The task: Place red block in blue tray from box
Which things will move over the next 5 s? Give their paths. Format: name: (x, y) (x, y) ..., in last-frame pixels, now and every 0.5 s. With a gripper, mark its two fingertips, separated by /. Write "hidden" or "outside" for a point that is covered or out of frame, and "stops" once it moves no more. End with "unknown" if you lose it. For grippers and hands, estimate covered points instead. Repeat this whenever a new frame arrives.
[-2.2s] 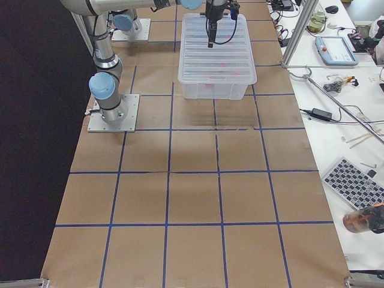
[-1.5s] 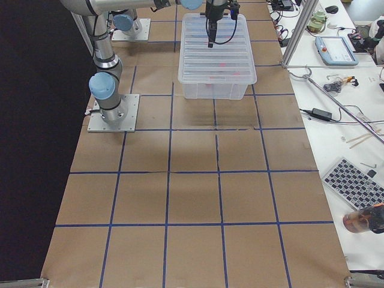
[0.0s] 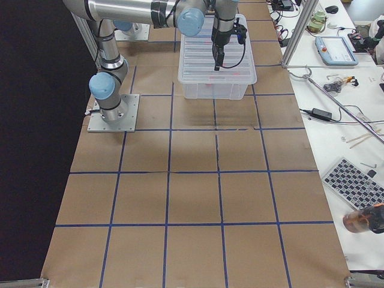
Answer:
clear plastic box lid: (217, 47) (217, 47) (217, 47) (217, 48) (217, 49) (217, 51) (217, 55) (217, 58) (217, 61) (218, 64) (218, 66)
robot's right gripper: (216, 57)/(217, 71) (214, 70)/(215, 83) (211, 76)/(211, 89) (211, 80)/(211, 93) (211, 82)/(211, 95) (212, 85)/(212, 98) (212, 89)/(214, 102) (212, 94)/(214, 108) (213, 99)/(216, 112) (213, 104)/(217, 118) (216, 103)/(221, 116)

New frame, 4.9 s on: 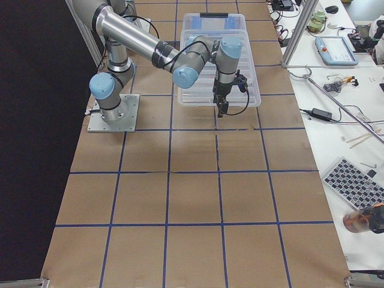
robot's left gripper: outside outside/(186, 0) (206, 1)/(192, 2) (210, 8)/(196, 9) (215, 19)/(201, 20) (217, 23)/(203, 24) (216, 29)/(203, 30) (216, 37)/(203, 37) (214, 40)/(202, 40) (212, 42)/(203, 41) (210, 41)/(206, 41)
robot's right gripper: (215, 104)/(219, 117) (225, 93)/(230, 106) (227, 62)/(228, 75) (223, 39)/(222, 51) (219, 32)/(217, 44) (215, 33)/(213, 45) stops

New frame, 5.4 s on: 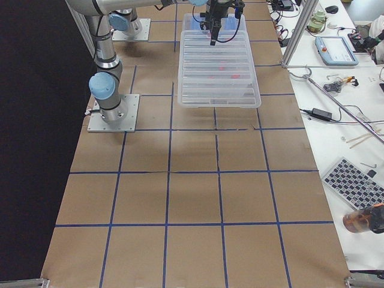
robot's left gripper: (212, 37)/(207, 37) (213, 25)/(208, 25) (212, 13)/(207, 13) (215, 1)/(210, 1) outside (216, 7)/(211, 7) (214, 20)/(210, 20) (214, 24)/(209, 24) (217, 20)/(207, 19) (218, 5)/(205, 4) outside
robot's right gripper: (214, 33)/(212, 45) (214, 33)/(212, 45) (214, 33)/(212, 44) (214, 33)/(212, 45) (215, 35)/(214, 47) (219, 49)/(221, 63) (224, 72)/(228, 87) (225, 98)/(228, 114) (216, 112)/(216, 128) (212, 113)/(210, 128) (210, 111)/(209, 127)

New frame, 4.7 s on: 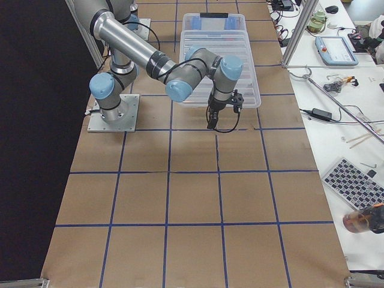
clear plastic box lid: (218, 67) (218, 65) (217, 62) (217, 59) (217, 55) (217, 52) (217, 50) stops
robot's right gripper: (210, 113)/(209, 128) (211, 109)/(209, 125) (211, 104)/(210, 120) (213, 99)/(211, 113) (214, 94)/(212, 108) (215, 91)/(213, 105) (215, 85)/(213, 99) (217, 83)/(215, 97) (224, 76)/(223, 90) (224, 58)/(223, 72) (219, 39)/(218, 52)

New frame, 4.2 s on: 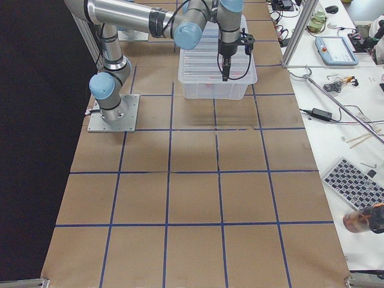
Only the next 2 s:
robot's right gripper: (226, 69)/(225, 83) (221, 47)/(221, 61) (217, 34)/(215, 47) (215, 31)/(213, 42) (215, 31)/(213, 43)

